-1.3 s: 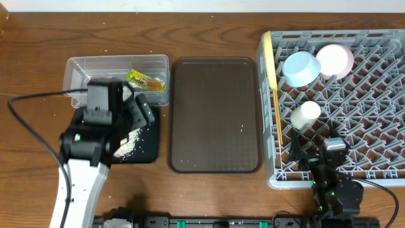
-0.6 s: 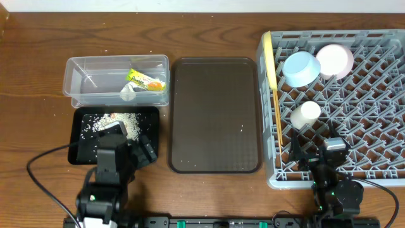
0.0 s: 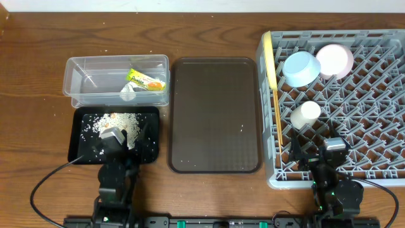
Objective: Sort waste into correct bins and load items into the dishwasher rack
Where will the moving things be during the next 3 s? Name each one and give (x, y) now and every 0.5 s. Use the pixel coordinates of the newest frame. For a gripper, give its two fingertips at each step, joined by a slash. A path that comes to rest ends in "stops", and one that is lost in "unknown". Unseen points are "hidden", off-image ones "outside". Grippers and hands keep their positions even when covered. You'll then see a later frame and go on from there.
robot's left gripper: (125, 130)/(149, 124) (125, 133)/(149, 128) (120, 129)/(150, 130) (113, 129)/(144, 129) stops

